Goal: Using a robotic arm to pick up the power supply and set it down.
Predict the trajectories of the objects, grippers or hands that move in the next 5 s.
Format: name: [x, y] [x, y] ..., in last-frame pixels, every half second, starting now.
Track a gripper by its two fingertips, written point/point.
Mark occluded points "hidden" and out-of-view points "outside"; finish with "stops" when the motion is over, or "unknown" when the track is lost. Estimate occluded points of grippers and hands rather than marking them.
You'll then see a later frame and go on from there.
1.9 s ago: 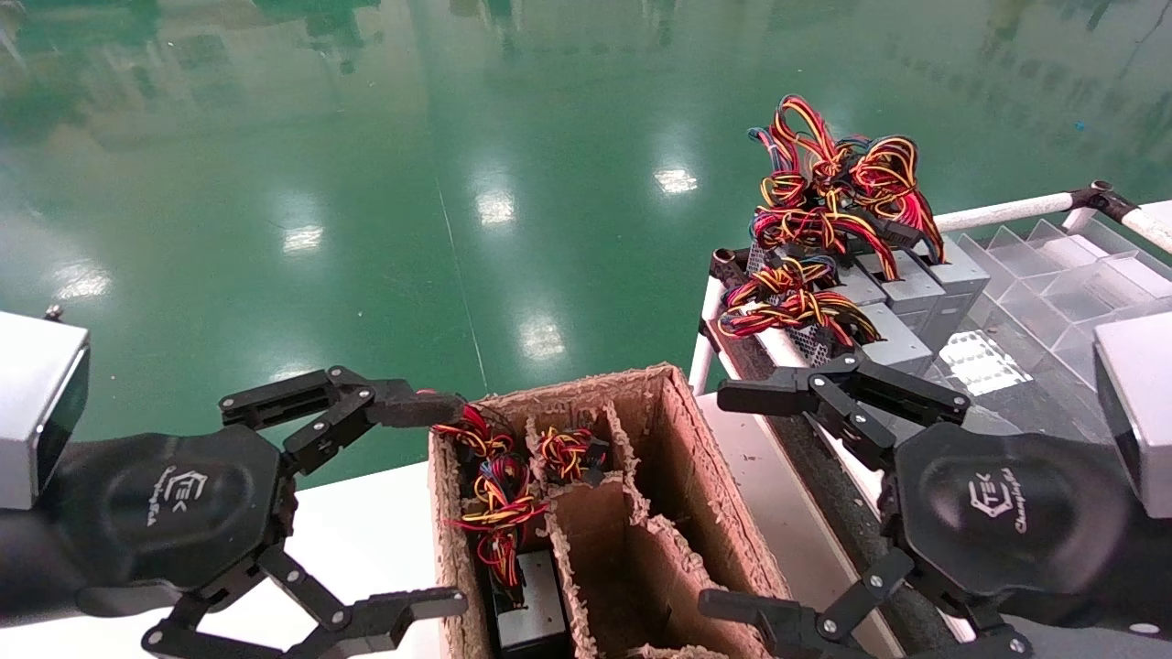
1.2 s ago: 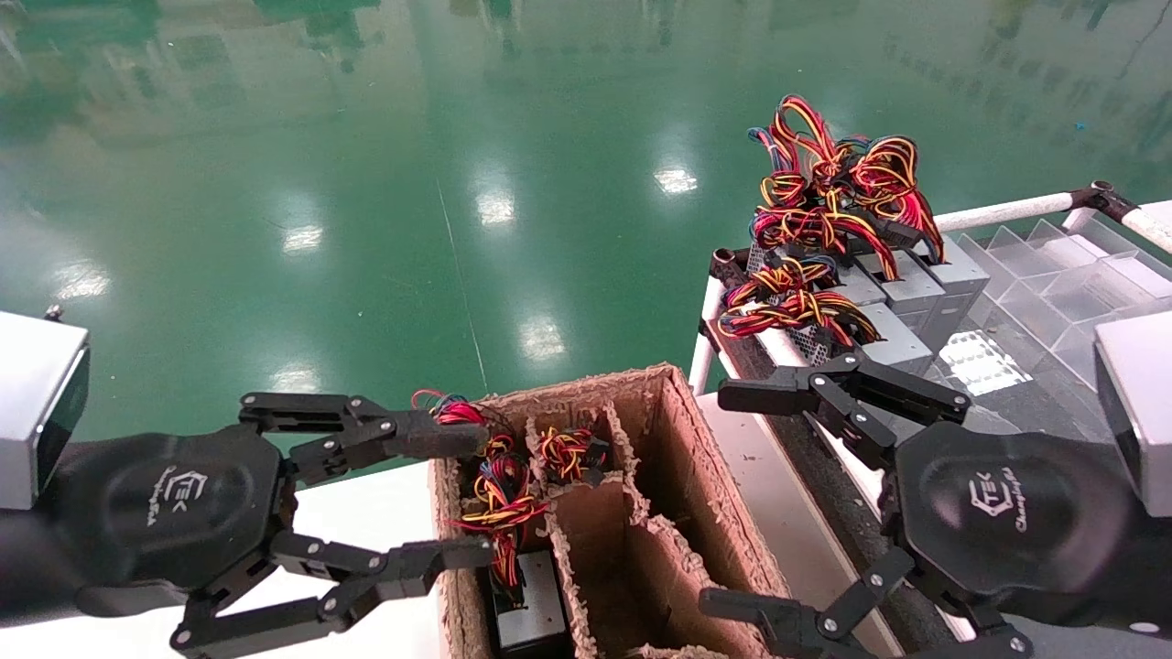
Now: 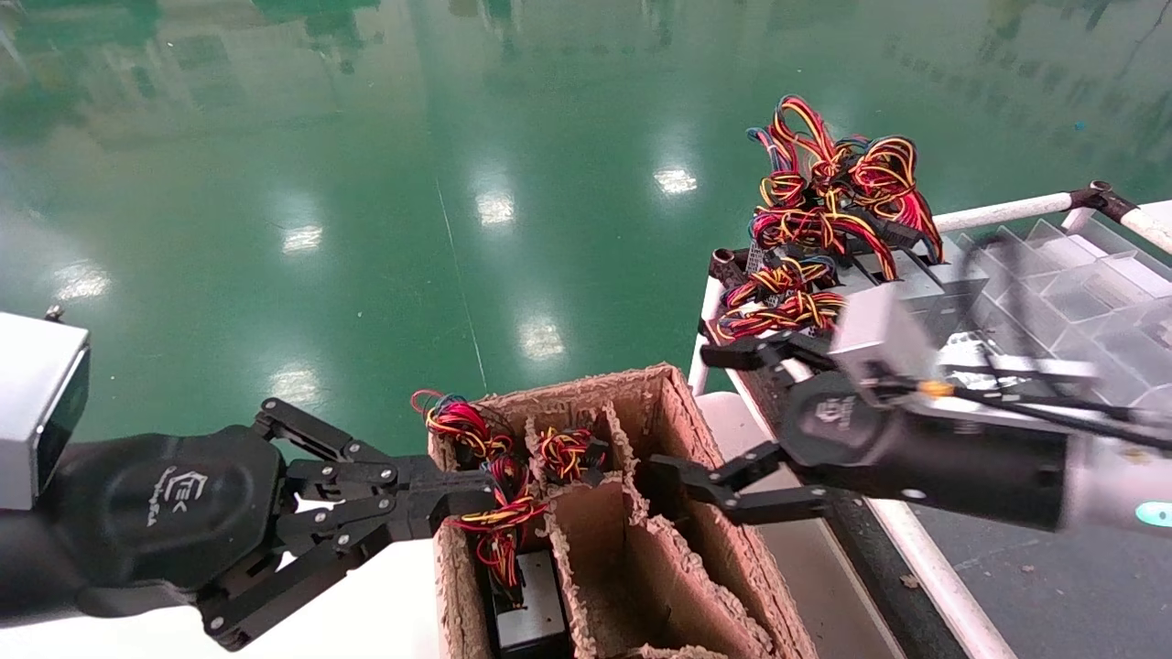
grey power supply with coloured cables: [584, 487] [584, 487] [584, 487] [584, 487] [584, 487] [584, 487] [586, 482] [588, 475] [592, 462] [606, 426] [623, 373]
robot's left gripper: [497, 502]/[497, 492] [496, 510]/[497, 484] [489, 546]/[490, 454] [468, 593]/[473, 421] [455, 612]/[463, 410] stops
robot's right gripper: [655, 480]/[687, 393] [590, 478]/[627, 408] [553, 485]/[589, 417] [552, 485]/[580, 435] [559, 473]/[572, 451] [563, 455]/[567, 449] [563, 432]/[566, 427] [568, 396]/[572, 391] [579, 355]/[583, 351] [595, 286]/[599, 282] [631, 174]/[635, 169]

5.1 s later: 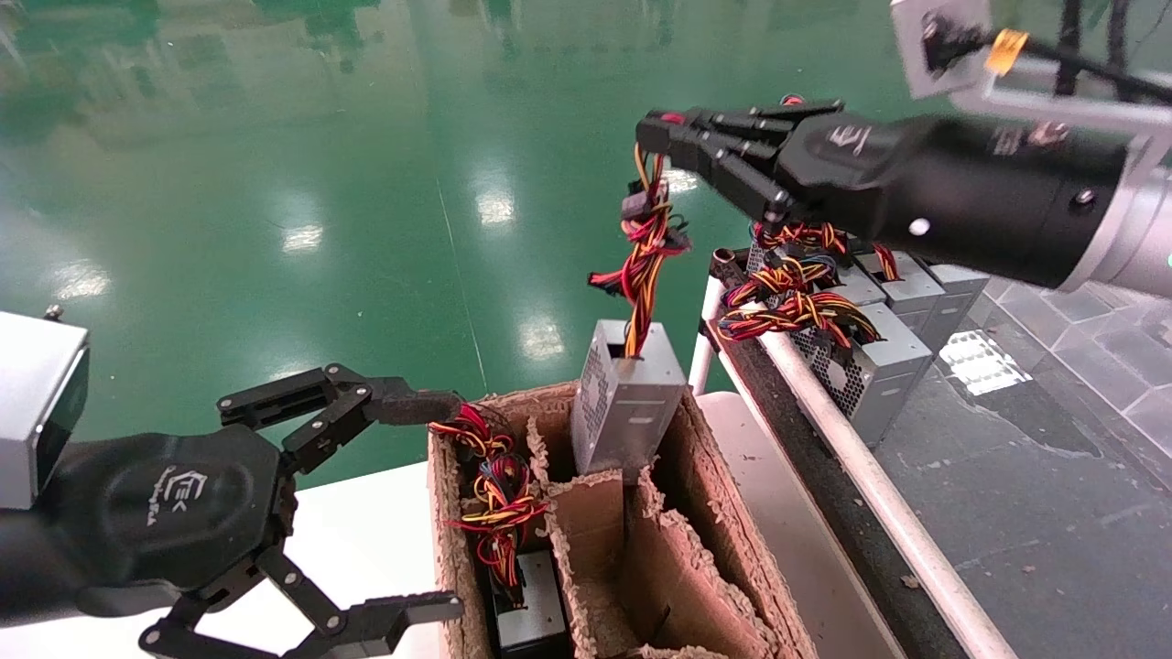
grey power supply with coloured cables: [626, 362] [687, 289] [729, 223] [841, 150] [1099, 205] [1079, 332] [987, 373] [952, 365] [935, 351] [932, 351] [919, 372]
robot's right gripper: [642, 147]/[646, 142] [706, 8]/[711, 4] outside outside outside outside [1115, 129]/[1120, 126] [1024, 136]/[1029, 134] [974, 127]/[978, 124] [955, 150]/[960, 148] [972, 124]/[985, 116]

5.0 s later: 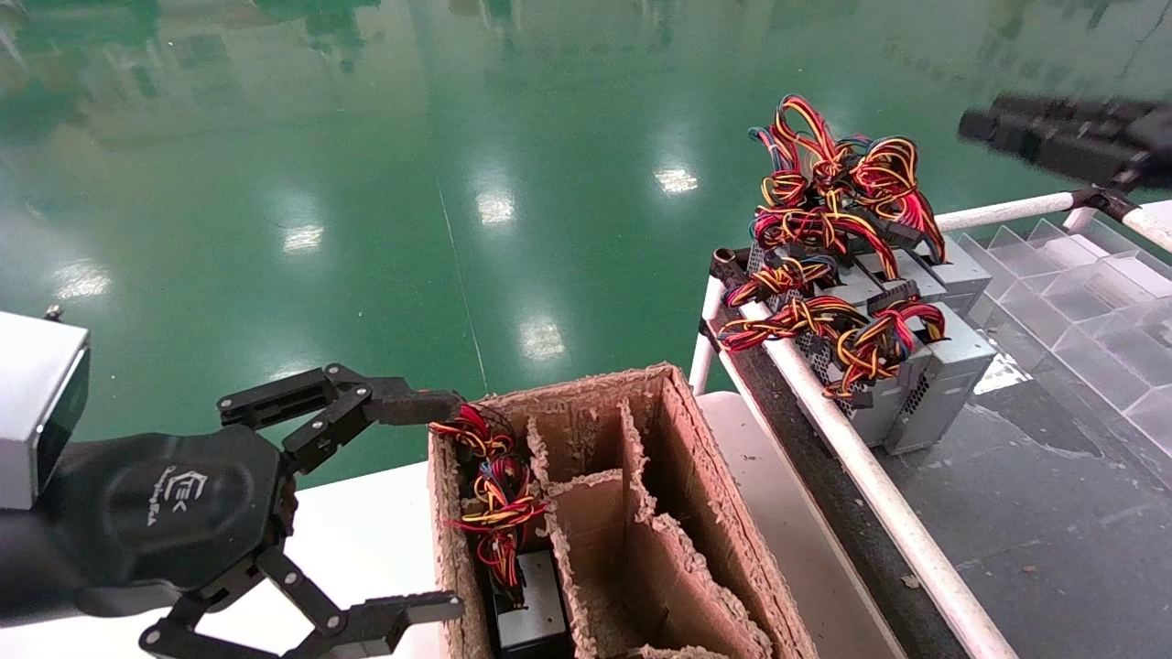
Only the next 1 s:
robot's right gripper: [972, 124]/[985, 116] [962, 115]/[995, 88] [893, 196]/[934, 140]

